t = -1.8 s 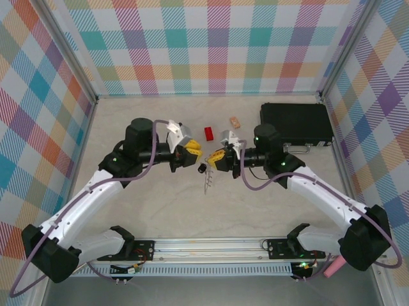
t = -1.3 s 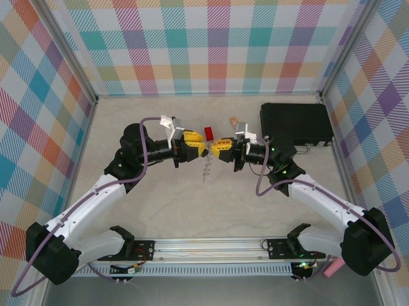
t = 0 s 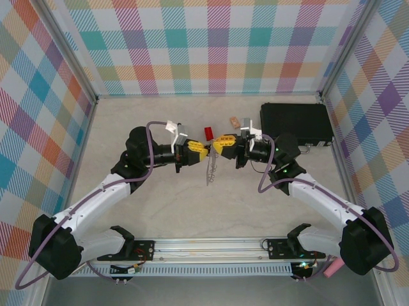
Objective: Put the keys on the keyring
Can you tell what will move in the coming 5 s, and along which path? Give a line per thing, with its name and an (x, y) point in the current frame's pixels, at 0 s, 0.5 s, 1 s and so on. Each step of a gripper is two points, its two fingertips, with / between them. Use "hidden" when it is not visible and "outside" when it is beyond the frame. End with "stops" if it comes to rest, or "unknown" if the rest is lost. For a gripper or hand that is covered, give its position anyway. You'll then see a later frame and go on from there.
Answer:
key with black tag: (206, 150) (208, 151) (208, 150) (207, 149) (208, 151) (208, 154) (209, 156) (210, 157) (211, 159) (210, 161) (209, 162)
robot's left gripper: (207, 149)/(207, 150) (207, 151)/(208, 153) (204, 139)/(206, 146) (206, 134)/(208, 140) (209, 136)/(210, 141) (211, 141)/(211, 145) (213, 144)/(213, 144) (213, 146)/(213, 146) (211, 150)/(211, 150) (210, 153)/(210, 153) (210, 155)/(210, 155)
robot's right gripper: (214, 143)/(214, 143) (215, 143)/(215, 143) (216, 143)/(216, 143) (216, 143)/(216, 143) (215, 145)/(215, 145) (214, 146)/(214, 146) (215, 146)/(215, 145) (215, 149)/(216, 145) (218, 151)/(219, 145) (216, 155)/(217, 150) (213, 157)/(214, 154)

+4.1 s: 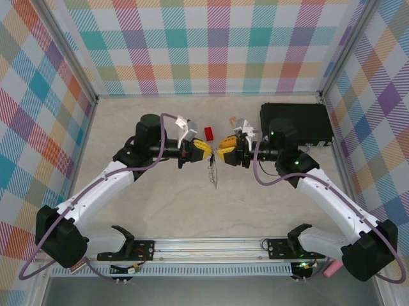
oval metal keyring plate: (214, 166) (212, 169) (211, 171) (209, 173) (212, 169) (215, 164) (215, 163) (217, 163) (219, 163) (218, 165) (217, 167)
key with black tag: (212, 159) (210, 161) (209, 162) (207, 164) (209, 159) (212, 154) (211, 150) (210, 151) (212, 154) (211, 152) (209, 149)
robot's left gripper: (211, 151)/(211, 151) (210, 154)/(210, 154) (210, 155)/(210, 155) (209, 153)/(210, 156) (205, 145)/(207, 152) (210, 149)/(213, 160) (212, 147)/(215, 156) (213, 154)/(213, 154) (217, 159)/(217, 159) (212, 157)/(212, 157) (210, 153)/(210, 153)
robot's right gripper: (217, 152)/(219, 146) (215, 155)/(217, 151) (213, 157)/(213, 155) (212, 157)/(212, 157) (216, 151)/(216, 150) (216, 146)/(216, 146) (215, 147)/(215, 147) (216, 147)/(216, 147) (216, 147)/(216, 147) (218, 147)/(218, 146) (217, 153)/(217, 153)

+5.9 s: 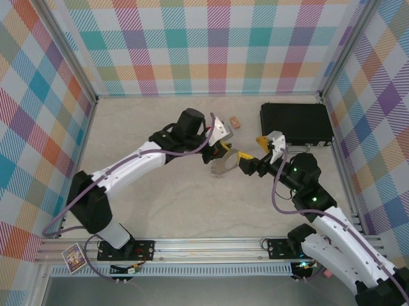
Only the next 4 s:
oval metal keyring plate: (226, 162) (225, 164) (225, 166) (222, 169) (219, 173) stops
key with black tag: (224, 147) (217, 157) (209, 167) (201, 177) (194, 187) stops
robot's left gripper: (228, 150)/(228, 150) (244, 145)/(244, 145) (220, 169)/(220, 169) (199, 177)/(199, 178) (190, 185)/(192, 190) (181, 160)/(194, 171) (133, 146)/(156, 147) (131, 152)/(153, 152) (128, 151)/(150, 149)
robot's right gripper: (239, 152)/(256, 140) (255, 150)/(278, 143) (251, 150)/(273, 143) (248, 149)/(270, 142) (248, 150)/(270, 143) (251, 148)/(273, 143) (259, 148)/(282, 145) (265, 150)/(287, 148) (268, 149)/(289, 148)

